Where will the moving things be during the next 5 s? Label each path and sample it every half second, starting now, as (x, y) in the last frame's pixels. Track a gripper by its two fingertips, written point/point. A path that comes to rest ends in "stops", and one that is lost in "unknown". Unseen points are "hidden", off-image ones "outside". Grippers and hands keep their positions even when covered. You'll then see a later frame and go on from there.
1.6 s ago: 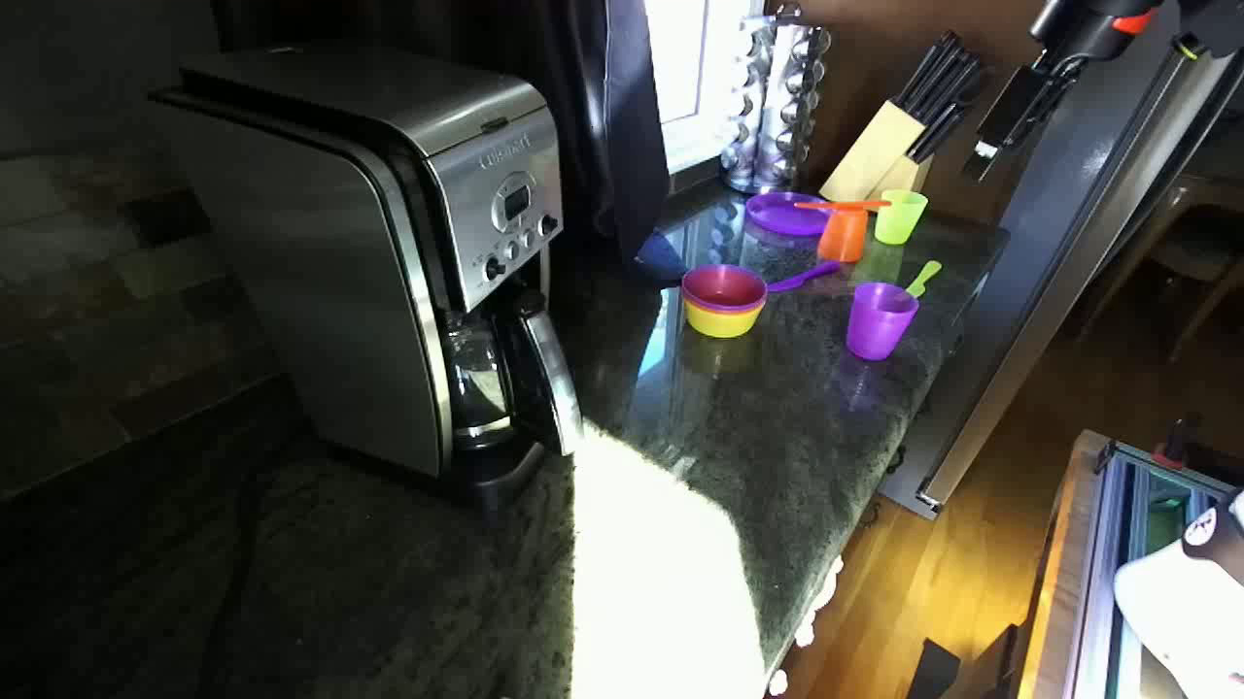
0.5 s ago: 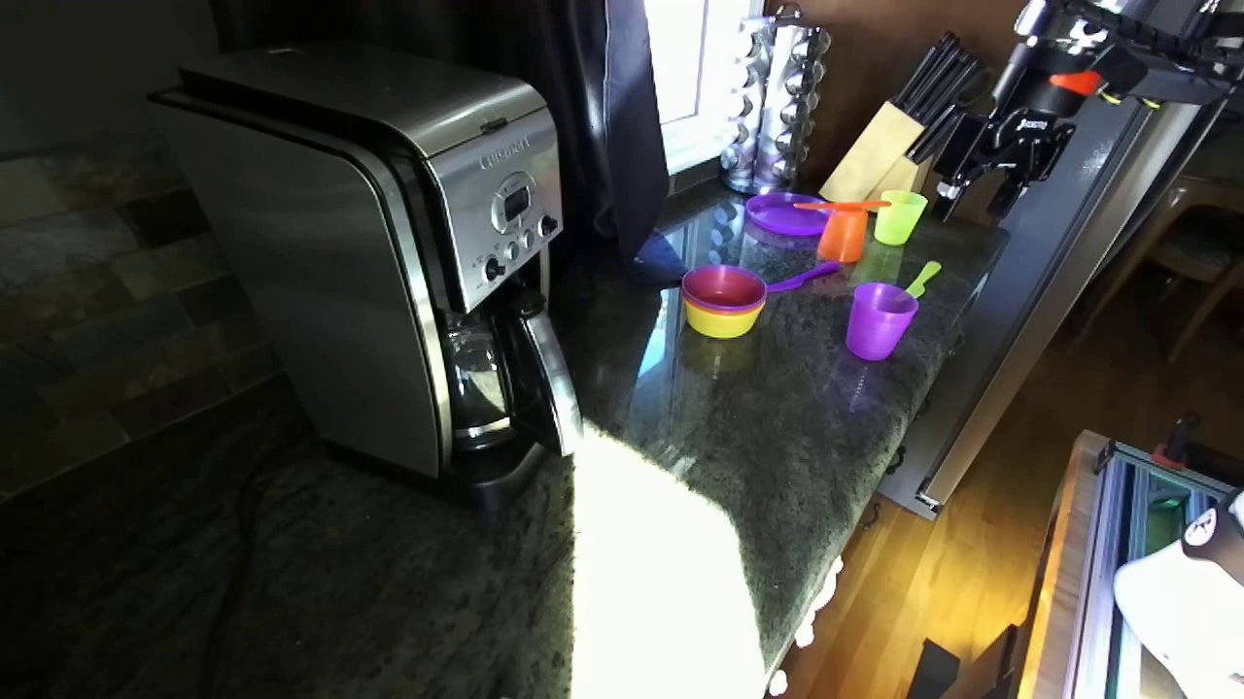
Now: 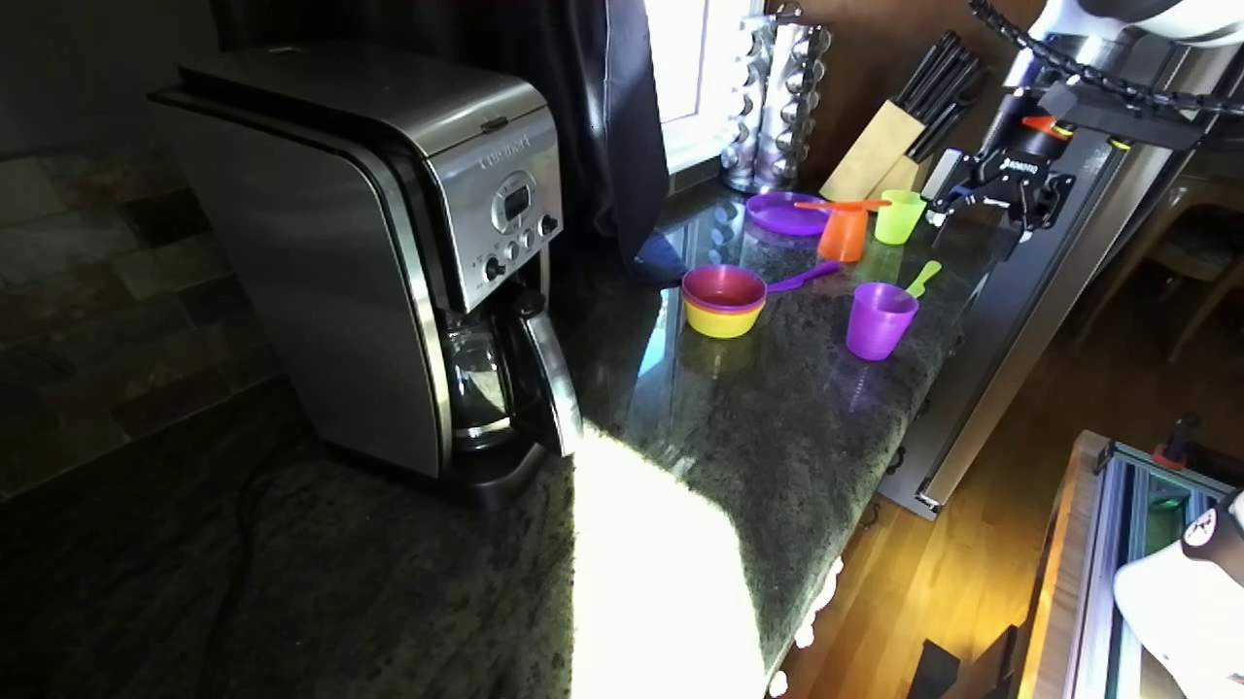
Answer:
purple plastic cup: (879, 320) (879, 320) (879, 320) (879, 320) (879, 320) (879, 320) (879, 320) (876, 319) (870, 309) (864, 290) (859, 286)
gripper: (996, 260)/(932, 249) (988, 270)/(922, 255) (973, 277)/(907, 255) (947, 290)/(882, 271) (924, 308)/(859, 291) (912, 322)/(846, 308) (910, 330)/(844, 320) (897, 341)/(849, 334) (886, 329)/(840, 321) (875, 303)/(831, 291) (875, 295)/(832, 285)

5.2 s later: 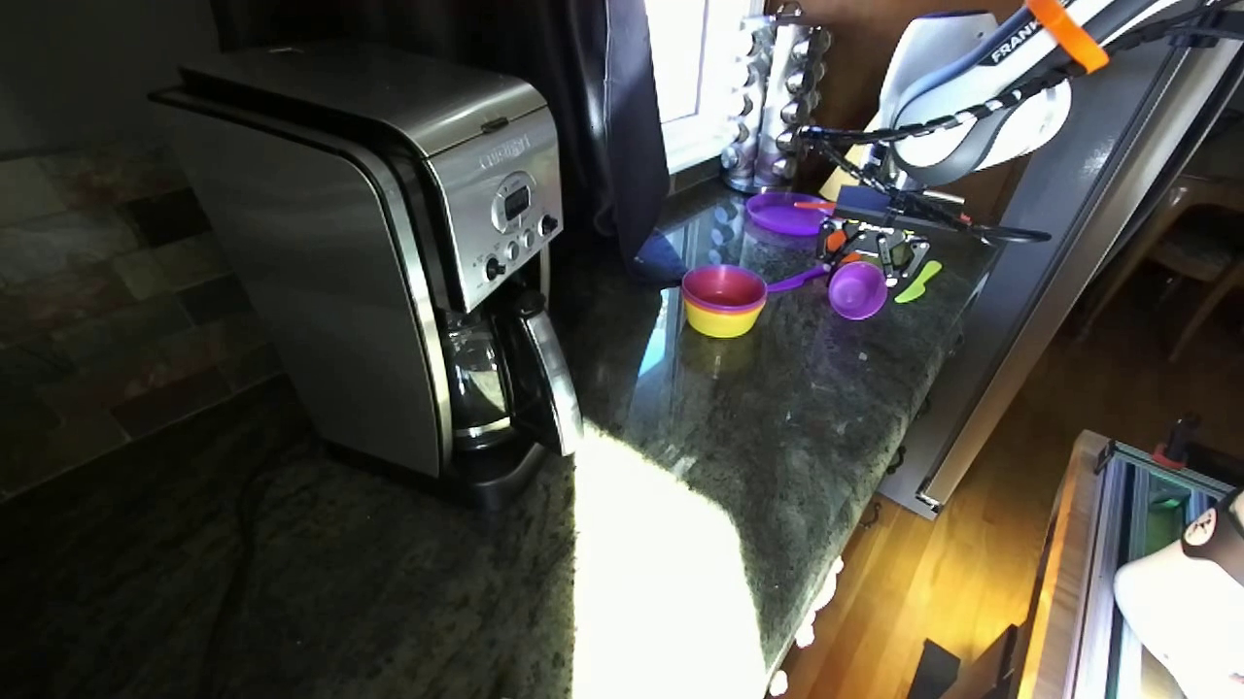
purple plastic cup: (857, 289) (848, 313) (842, 314) (837, 313) (846, 315) (849, 317) (849, 317) (848, 300) (846, 268) (850, 240) (888, 233)
gripper: (874, 295)/(831, 286) (884, 296)/(824, 285) (880, 299)/(819, 286) (876, 306)/(818, 292) (878, 309)/(822, 296) (878, 301)/(819, 288) (866, 307)/(816, 297) (860, 297)/(821, 288) (862, 262)/(826, 246) (879, 230)/(847, 209) (913, 228)/(880, 208)

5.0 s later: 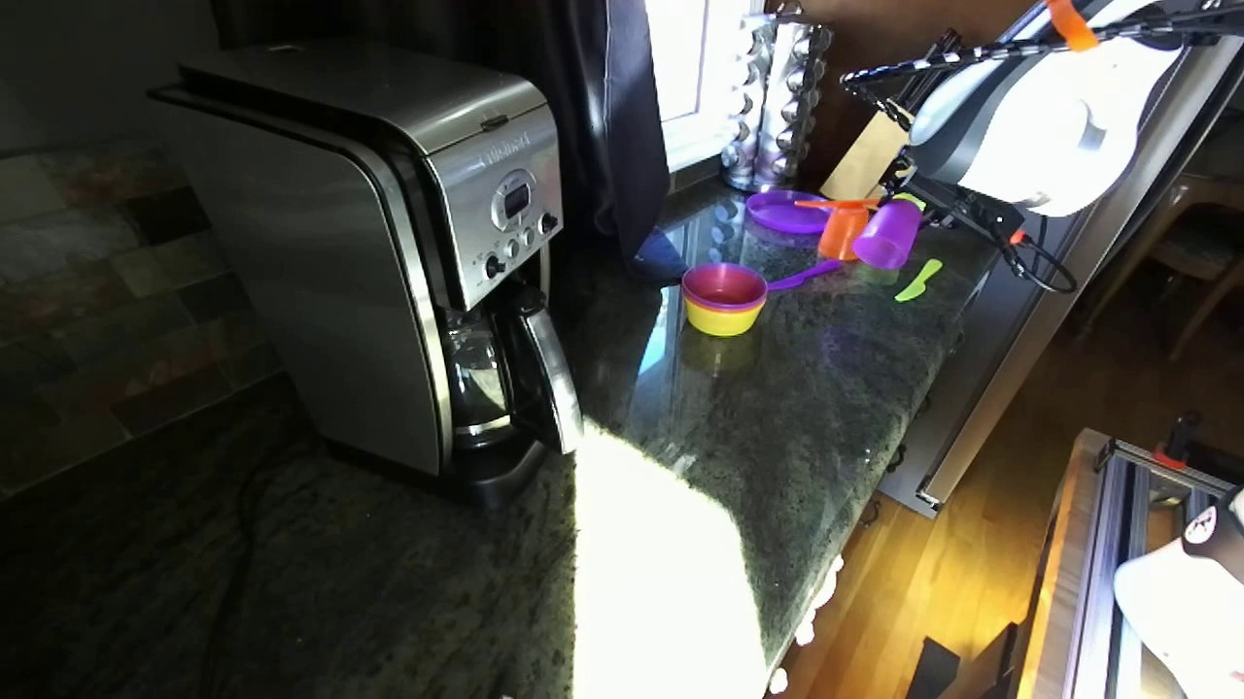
purple plastic cup: (888, 233) (892, 241) (896, 249) (906, 258) (912, 252) (870, 283) (847, 290) (827, 295) (809, 299) stops
gripper: (913, 228)/(880, 208) (913, 241)/(876, 222) (918, 233)/(877, 217) (935, 236)/(891, 225) (947, 232)/(902, 223) (897, 268)/(856, 258) (848, 255)/(809, 244) (841, 256)/(803, 246) (844, 256)/(805, 247) (872, 266)/(813, 254) (907, 251)/(847, 238)

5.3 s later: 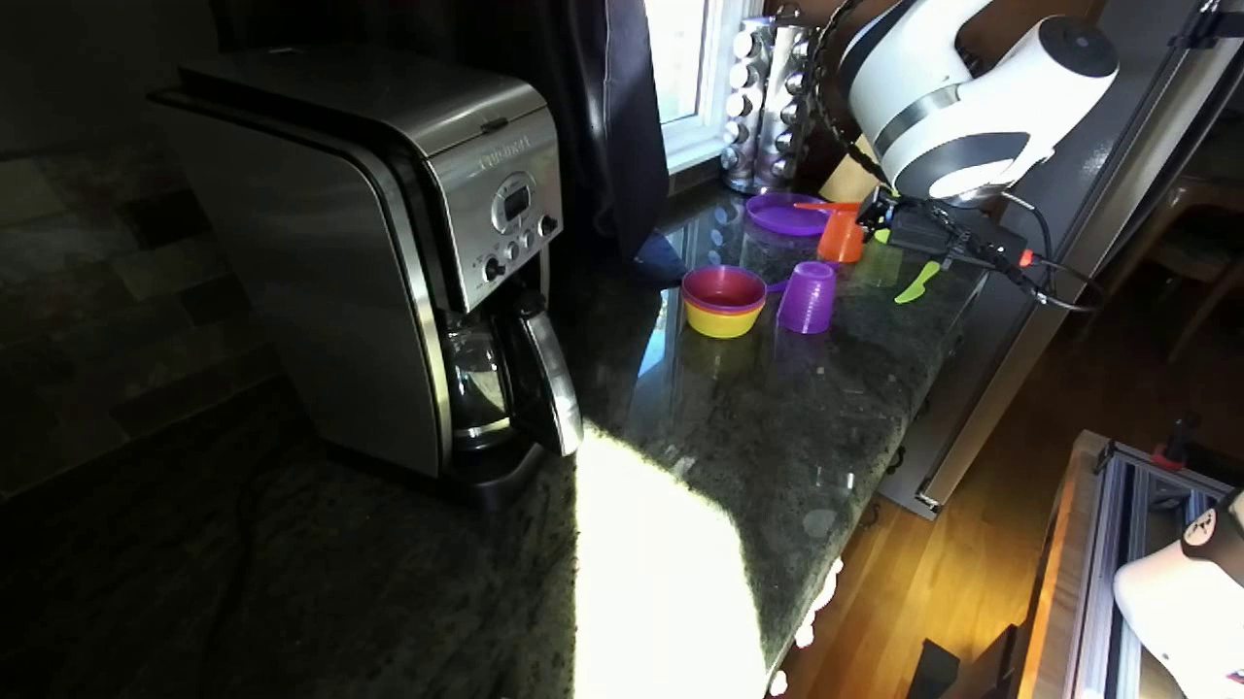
gripper: (927, 255)/(867, 242) (940, 275)/(878, 261) (939, 274)/(877, 259) (936, 249)/(878, 239) (941, 232)/(885, 228) (921, 221)/(865, 213) (891, 235)/(835, 222) (871, 253)/(817, 241) (851, 265)/(798, 253) (833, 272)/(785, 260) (814, 275)/(792, 269)

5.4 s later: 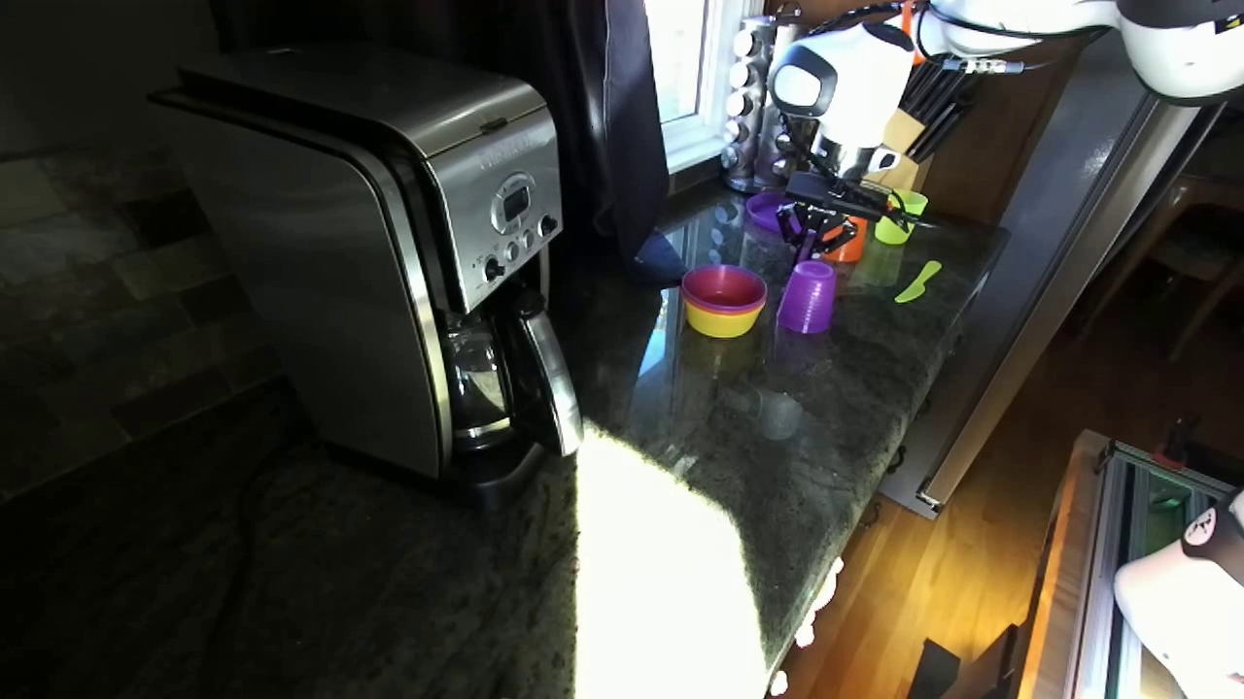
gripper: (805, 267)/(797, 265) (797, 255)/(797, 255) (795, 241)/(791, 240) (815, 252)/(782, 245) (815, 263)/(766, 252) (805, 270)/(772, 265) (792, 265)/(784, 263) (791, 264)/(782, 262) (791, 249)/(783, 248) (802, 242)/(776, 239) (817, 255)/(767, 253)

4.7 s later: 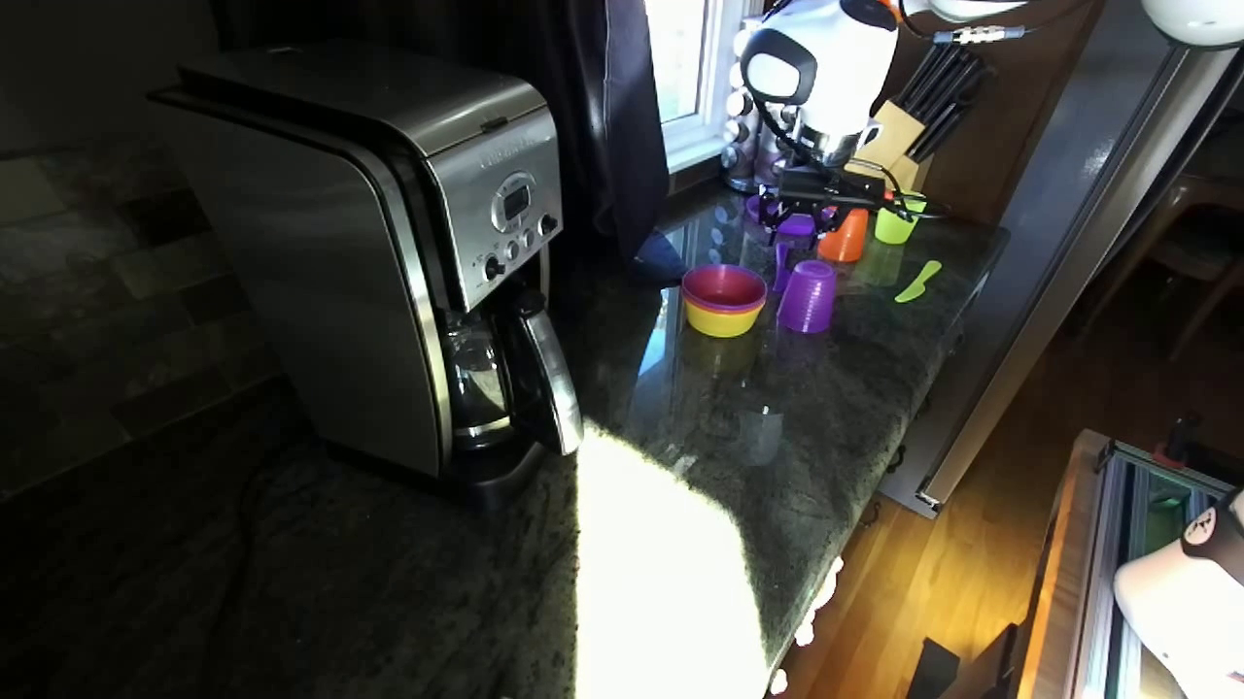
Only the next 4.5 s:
purple plastic utensil: (781, 266) (781, 266) (781, 266) (781, 265) (778, 261) (774, 257) (779, 246) (789, 238) (811, 229) (825, 246)
gripper: (808, 246)/(773, 244) (815, 259)/(765, 257) (803, 265)/(759, 264) (787, 266)/(771, 265) (781, 264)/(774, 264) (775, 259)/(767, 259) (783, 246)/(775, 246) (793, 236)/(785, 237) (813, 226)/(804, 227) (824, 241)/(815, 242)

